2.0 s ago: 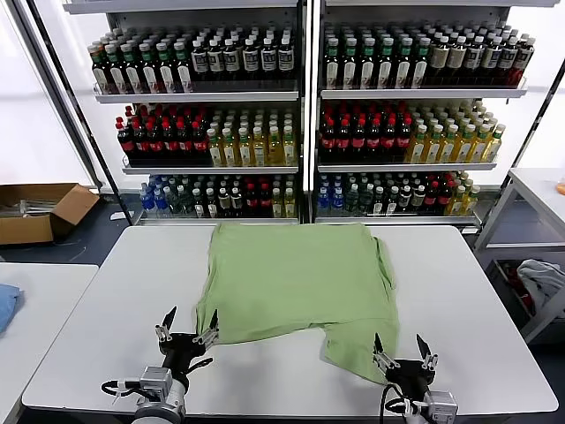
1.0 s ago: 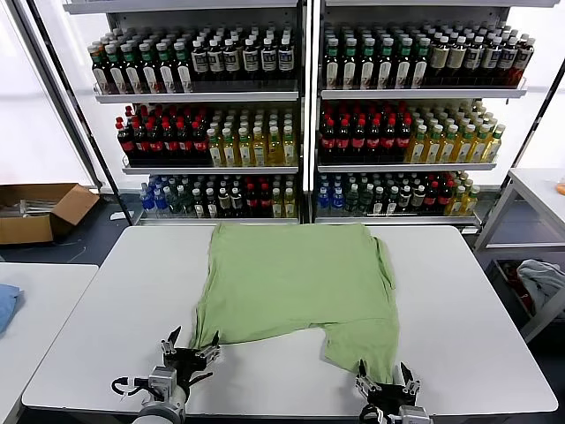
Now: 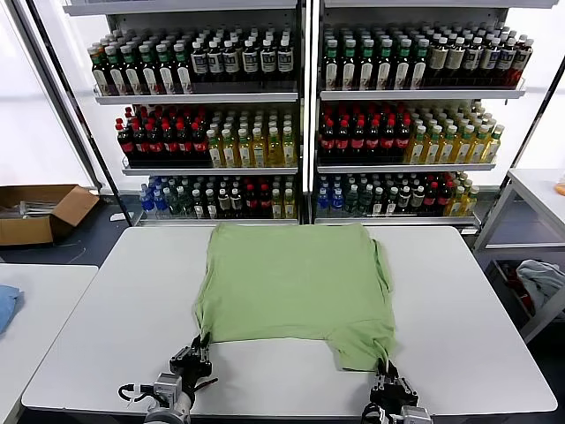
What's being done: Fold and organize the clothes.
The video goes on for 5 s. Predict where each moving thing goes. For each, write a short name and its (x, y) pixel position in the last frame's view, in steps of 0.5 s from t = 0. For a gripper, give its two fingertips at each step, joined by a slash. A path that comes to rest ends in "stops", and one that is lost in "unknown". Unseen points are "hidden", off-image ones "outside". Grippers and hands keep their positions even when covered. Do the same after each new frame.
green polo shirt: (298, 288) (297, 284) (297, 271) (296, 263) (295, 261) (295, 261) (295, 261) (295, 261) (295, 261) (296, 262) (298, 268)
robot's left gripper: (200, 340)/(207, 340) (205, 326)/(207, 326) (207, 290)/(209, 290) (212, 268)/(214, 268) (213, 261)/(218, 261) (198, 265)/(221, 263) (195, 275)/(226, 273) (187, 280)/(219, 278) (182, 283)/(214, 282) (191, 287)/(207, 287) (203, 292)/(205, 292)
robot's right gripper: (388, 361)/(383, 361) (388, 332)/(385, 332) (395, 290)/(393, 289) (376, 260)/(374, 260) (366, 252)/(357, 251) (374, 253)/(349, 246) (411, 271)/(379, 262) (422, 284)/(388, 278) (410, 288)/(380, 285) (395, 293)/(383, 292) (392, 292)/(389, 292)

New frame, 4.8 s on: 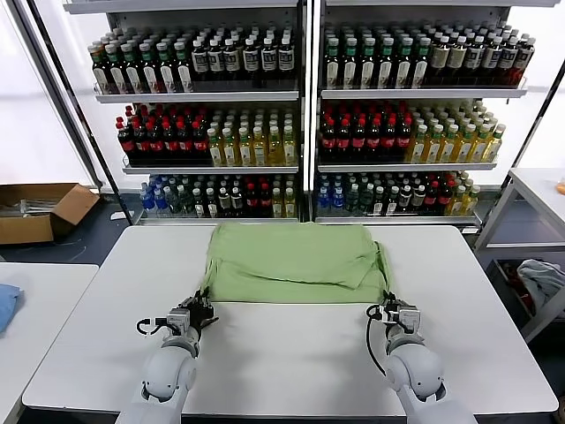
green polo shirt: (297, 263) (299, 275) (301, 298) (302, 322) stops
robot's left gripper: (201, 291)/(207, 291) (200, 295)/(202, 295) (188, 330)/(190, 330) (184, 357)/(193, 358) (169, 313)/(202, 312) (188, 276)/(223, 279) (196, 261)/(226, 265) (193, 266)/(222, 270) (195, 272)/(222, 275) (208, 279)/(219, 280) (215, 274)/(216, 274)
robot's right gripper: (390, 292)/(388, 292) (397, 295)/(395, 294) (415, 345)/(412, 344) (433, 355)/(415, 352) (446, 295)/(406, 293) (403, 242)/(372, 247) (380, 222)/(352, 226) (366, 231)/(340, 234) (361, 240)/(335, 244) (357, 247)/(343, 249) (349, 245)/(347, 246)

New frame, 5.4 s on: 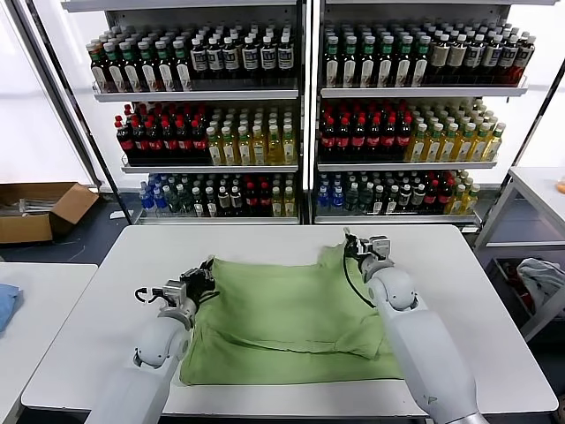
green polo shirt: (299, 320) (299, 320) (300, 331) (301, 342) (301, 344) (301, 344) (301, 344) (285, 342) (269, 341) (253, 340) (120, 328)
robot's left gripper: (210, 260)/(211, 260) (204, 264)/(206, 264) (204, 289)/(206, 290) (204, 314)/(206, 314) (206, 321)/(209, 322) (192, 308)/(215, 312) (173, 321)/(209, 322) (177, 337)/(210, 334) (192, 340)/(204, 339) (162, 330)/(164, 330) (19, 290)/(23, 290)
robot's right gripper: (352, 233)/(350, 233) (369, 241)/(367, 241) (395, 282)/(392, 282) (401, 314)/(399, 314) (398, 330)/(395, 329) (417, 317)/(395, 316) (431, 292)/(391, 290) (425, 288)/(385, 286) (426, 282)/(386, 281) (421, 274)/(382, 273) (416, 269)/(376, 268)

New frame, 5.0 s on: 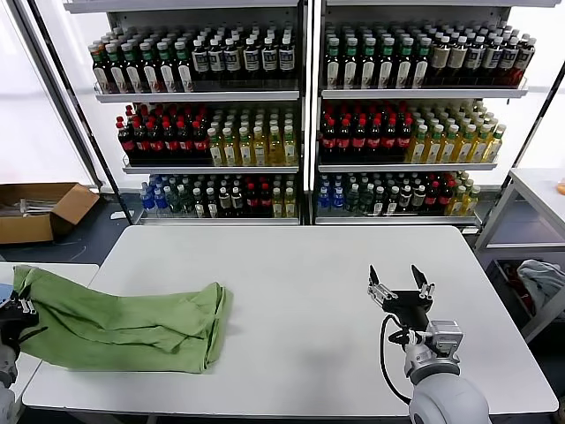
green polo shirt: (120, 328) (163, 329) (170, 330) (174, 330) (178, 330) (181, 329) (181, 329) (181, 329) (182, 329) (185, 329) (143, 320)
robot's left gripper: (19, 290)/(23, 290) (119, 289)/(122, 289) (197, 303)/(199, 304) (222, 312)/(233, 315) (238, 304)/(269, 308) (153, 282)/(191, 280) (122, 301)/(159, 296) (129, 313)/(164, 309) (131, 321)/(163, 317) (143, 321)/(159, 319) (127, 320)/(130, 320)
robot's right gripper: (416, 269)/(376, 268) (432, 278)/(391, 275) (446, 292)/(403, 287) (443, 299)/(401, 294) (430, 298)/(390, 295) (415, 292)/(376, 290) (407, 288)/(368, 287) (404, 289)/(366, 289) (403, 290)/(364, 289) (403, 286)/(364, 286) (404, 284)/(365, 284)

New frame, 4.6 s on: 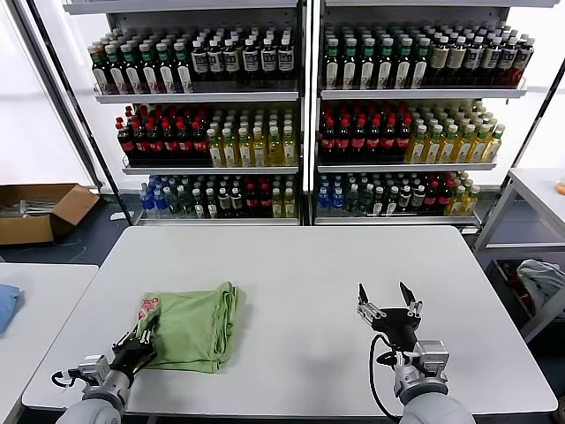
green polo shirt: (185, 329) (132, 318) (80, 306) (155, 306) (229, 307) (255, 314) (269, 322) (278, 319) (286, 316) (307, 312) (337, 307)
robot's left gripper: (145, 321)/(157, 320) (109, 316)/(112, 316) (33, 276)/(37, 276) (187, 287)/(190, 288) (262, 290)/(266, 291) (280, 280)/(301, 283) (225, 278)/(259, 278) (192, 278)/(228, 276) (187, 282)/(223, 279) (189, 284)/(225, 281) (195, 291)/(231, 288)
robot's right gripper: (403, 286)/(365, 286) (403, 283)/(364, 283) (406, 284)/(367, 284) (421, 296)/(381, 293) (421, 306)/(381, 302) (401, 311)/(364, 306) (351, 311)/(320, 305) (329, 319)/(307, 314) (321, 314)/(317, 313) (360, 298)/(357, 298) (393, 283)/(376, 285)

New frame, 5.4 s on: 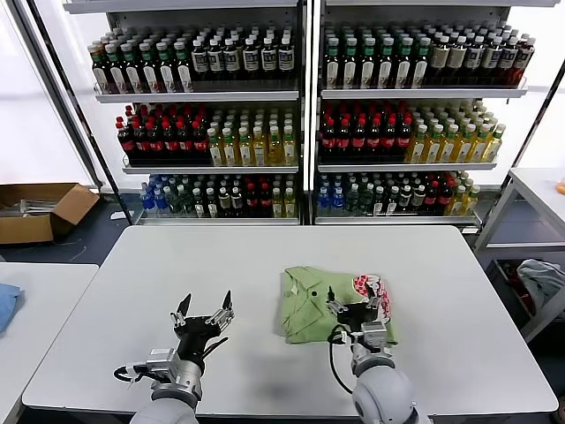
robot's left gripper: (191, 295)/(227, 292) (191, 296)/(228, 293) (191, 300)/(227, 297) (190, 303)/(226, 300) (190, 305)/(226, 302) (193, 307)/(230, 305) (198, 308)/(235, 306) (195, 308)/(231, 305) (193, 309)/(230, 307) (194, 309)/(231, 307) (175, 292)/(215, 287)
robot's right gripper: (371, 283)/(339, 286) (357, 294)/(325, 297) (358, 292)/(326, 293) (349, 274)/(316, 273) (345, 285)/(313, 282) (348, 286)/(316, 283) (374, 280)/(341, 276) (386, 293)/(354, 286) (386, 295)/(355, 285) (385, 293)/(354, 283) (439, 278)/(401, 273)

